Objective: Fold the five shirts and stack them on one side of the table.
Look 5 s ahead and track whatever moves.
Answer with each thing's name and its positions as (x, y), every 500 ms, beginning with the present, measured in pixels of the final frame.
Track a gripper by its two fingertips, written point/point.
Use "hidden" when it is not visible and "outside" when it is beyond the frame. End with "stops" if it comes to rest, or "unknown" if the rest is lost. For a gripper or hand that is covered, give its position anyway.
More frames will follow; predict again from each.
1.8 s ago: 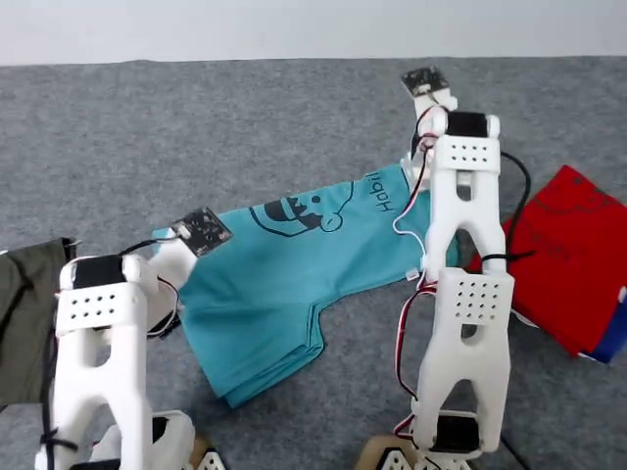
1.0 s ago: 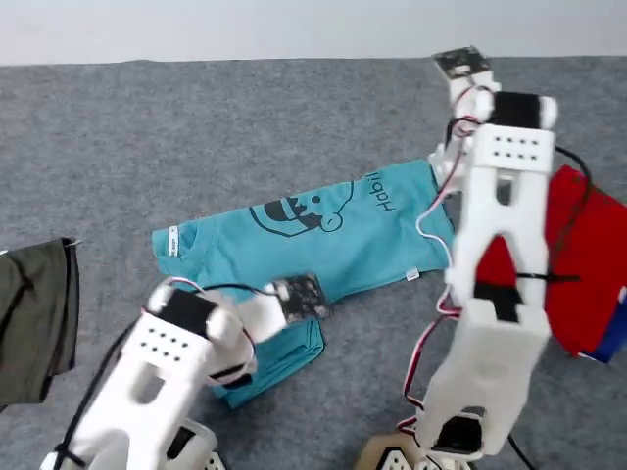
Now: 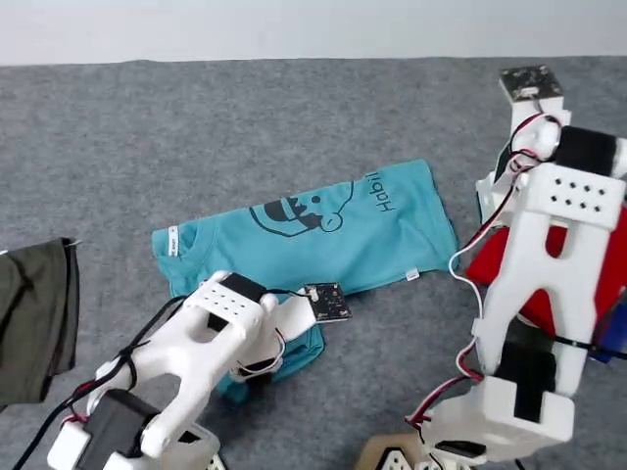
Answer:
teal printed shirt: (293, 264) (298, 255) (304, 246) (305, 243) (305, 242) (305, 242) (305, 242) (305, 242) (299, 243) (278, 247) (241, 257)
left gripper: (241, 382)/(247, 388) (245, 332)/(251, 338) (248, 283)/(255, 289) (233, 258)/(240, 264) (218, 244)/(230, 252) (207, 233)/(227, 246) (137, 243)/(160, 251) (105, 252)/(130, 257) (101, 253)/(125, 258) (100, 253)/(125, 258) (74, 263)/(99, 263)
right gripper: (481, 221)/(504, 221) (481, 221)/(504, 221) (482, 221)/(504, 221) (476, 230)/(499, 231) (473, 234)/(496, 236) (473, 234)/(496, 236) (423, 233)/(445, 231) (398, 220)/(422, 215) (383, 216)/(391, 214) (323, 206)/(331, 202) (221, 241)/(228, 235)

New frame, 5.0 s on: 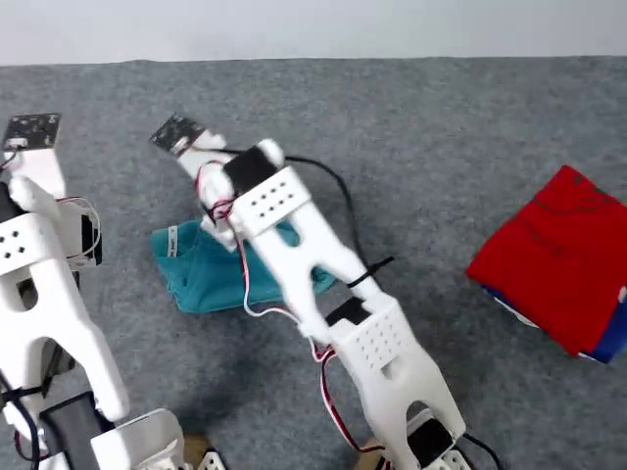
left gripper: (74, 263)/(99, 263) (74, 263)/(99, 263) (64, 269)/(88, 266) (32, 284)/(55, 273) (7, 301)/(28, 285) stops
right gripper: (221, 241)/(228, 235) (189, 257)/(196, 250) (195, 257)/(206, 245) (235, 244)/(247, 233) (182, 293)/(190, 280) (265, 245)/(277, 235) (271, 286)/(282, 278) (226, 251)/(236, 241) (191, 248)/(198, 240) (187, 245)/(194, 239) (190, 263)/(197, 255)

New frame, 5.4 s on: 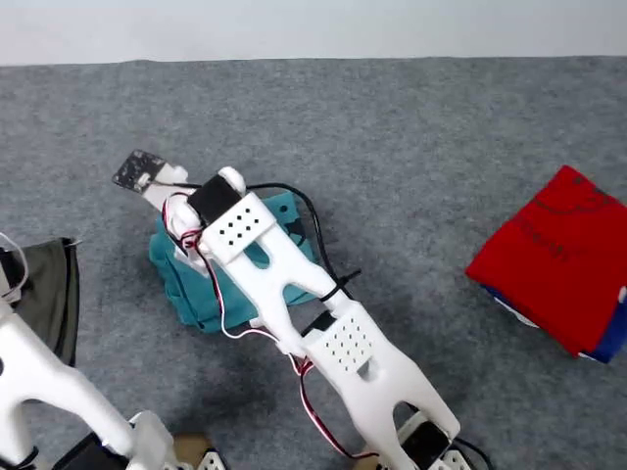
right gripper: (196, 263)/(205, 254) (191, 307)/(199, 297) (201, 276)/(209, 266) (252, 267)/(262, 259) (286, 295)/(298, 288) (277, 290)/(288, 283) (252, 298)/(263, 291) (218, 254)/(225, 247) (199, 273)/(207, 264) (216, 269)/(227, 260) (251, 263)/(263, 255)

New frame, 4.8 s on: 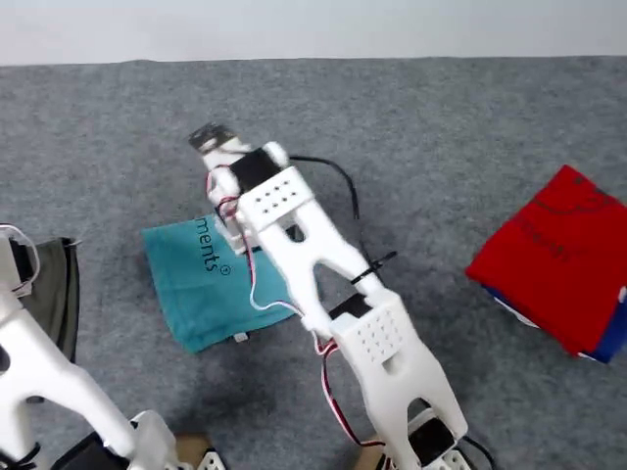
teal printed shirt: (232, 272) (232, 272) (232, 272) (284, 264) (336, 256) (342, 240) (340, 237) stops
left gripper: (15, 296)/(37, 282) (18, 298)/(40, 285) (22, 300)/(44, 288) (34, 293)/(57, 283) (46, 286)/(69, 278) (56, 281)/(79, 275) (57, 281)/(81, 275) (58, 282)/(81, 276) (56, 283)/(80, 279) stops
right gripper: (242, 255)/(254, 247) (265, 275)/(276, 268) (268, 298)/(279, 292) (330, 271)/(339, 265) (391, 245)/(399, 238) (387, 213)/(395, 205) (378, 182)/(393, 174) (354, 194)/(378, 195) (341, 221)/(374, 232) (336, 230)/(368, 245) (337, 228)/(359, 238)

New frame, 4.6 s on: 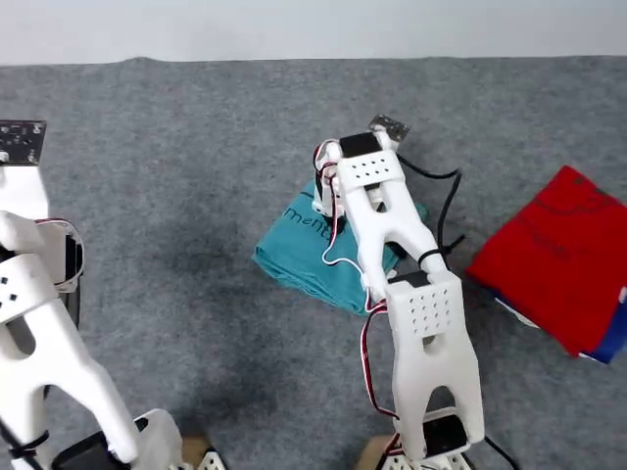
teal printed shirt: (340, 237) (337, 235) (335, 229) (360, 185) (430, 181) (502, 216) (536, 235) (555, 247) (569, 254) (584, 263) (583, 264)
right gripper: (335, 231)/(366, 246) (337, 227)/(357, 236) (338, 216)/(348, 220) (357, 171)/(368, 175) (425, 166)/(435, 171) (496, 195)/(507, 200) (544, 215)/(555, 221) (579, 239)/(589, 245) (599, 248)/(609, 255) (614, 252)/(625, 260) (600, 237)/(616, 249)

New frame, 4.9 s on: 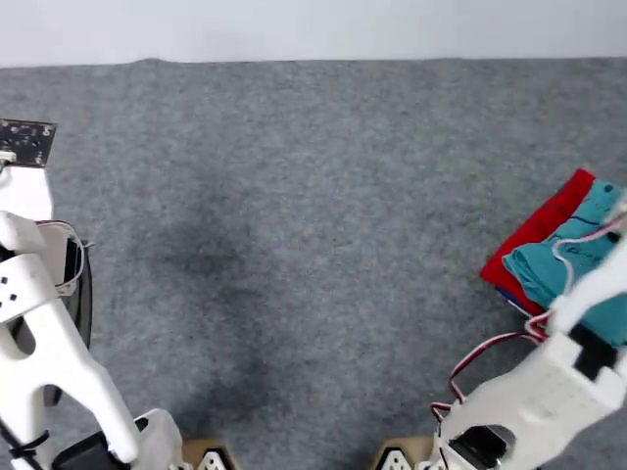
teal printed shirt: (584, 263) (580, 264) (575, 266) (570, 264) stops
left gripper: (54, 285)/(77, 283) (54, 285)/(77, 283) (54, 285)/(77, 283) (54, 285)/(77, 283) (54, 285)/(77, 283) (54, 285)/(77, 283) (54, 285)/(77, 283) (54, 285)/(77, 283) (54, 286)/(78, 284) (56, 292)/(79, 290) (37, 326)/(58, 327)
right gripper: (608, 236)/(624, 249) (568, 240)/(585, 251) (527, 243)/(547, 253) (518, 231)/(538, 241) (554, 211)/(570, 224) (553, 210)/(569, 222) (604, 236)/(619, 250) (602, 258)/(616, 271) (603, 280)/(616, 294) (613, 304)/(623, 318) (589, 314)/(600, 328)

